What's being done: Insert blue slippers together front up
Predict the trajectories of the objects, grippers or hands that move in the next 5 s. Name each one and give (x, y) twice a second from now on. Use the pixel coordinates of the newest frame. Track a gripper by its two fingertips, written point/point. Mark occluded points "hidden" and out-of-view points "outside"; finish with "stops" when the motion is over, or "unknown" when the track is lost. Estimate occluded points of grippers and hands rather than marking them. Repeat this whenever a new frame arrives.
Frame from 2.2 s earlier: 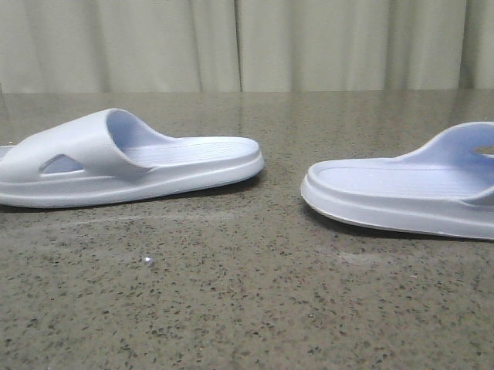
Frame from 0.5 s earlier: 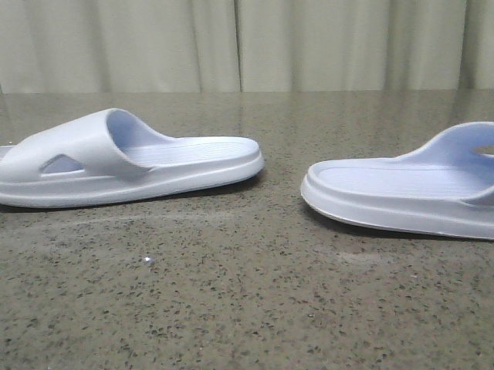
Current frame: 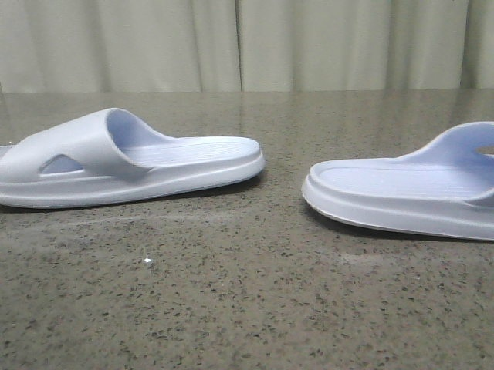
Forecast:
pale blue slipper: (433, 189) (433, 189) (433, 189) (433, 189) (433, 189) (433, 189) (429, 189) (424, 188) (421, 188) stops

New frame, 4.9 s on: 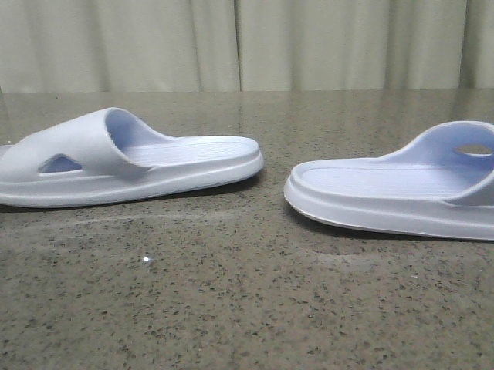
pale blue slipper: (125, 163) (127, 163) (123, 157) (115, 138) (114, 111) (116, 82) (123, 62) (124, 61) (125, 57) (128, 62) (134, 84)
pale blue slipper: (418, 188) (418, 188) (417, 185) (411, 155) (395, 87) (364, 17) (336, 21) (313, 31) (290, 31) (281, 29) (278, 47)
left gripper: outside (5, 151)/(2, 176) (8, 149)/(4, 171) outside outside outside outside outside outside outside (19, 74)/(14, 91)
right gripper: outside outside outside outside outside outside outside (440, 14)/(450, 29) (415, 20)/(425, 34) (406, 14)/(416, 28) (402, 30)/(412, 44)

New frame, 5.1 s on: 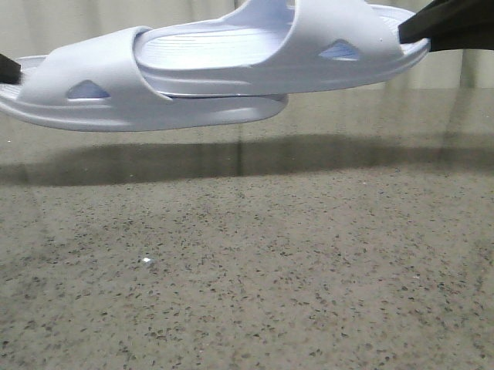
pale blue slipper: (135, 88) (123, 126) (117, 122) (122, 121) (113, 122) (111, 130) (112, 140) stops
pale blue slipper: (278, 51) (238, 94) (198, 98) (214, 105) (198, 105) (191, 104) stops
left gripper: (19, 74)/(14, 91) (12, 82)/(7, 99) (7, 86)/(3, 102) (11, 79)/(6, 97) (5, 89)/(1, 105) outside outside outside outside outside outside
right gripper: (401, 33)/(411, 47) (347, 75)/(357, 88) (300, 86)/(310, 99) (346, 53)/(355, 74) (387, 9)/(394, 21) outside outside outside outside outside outside

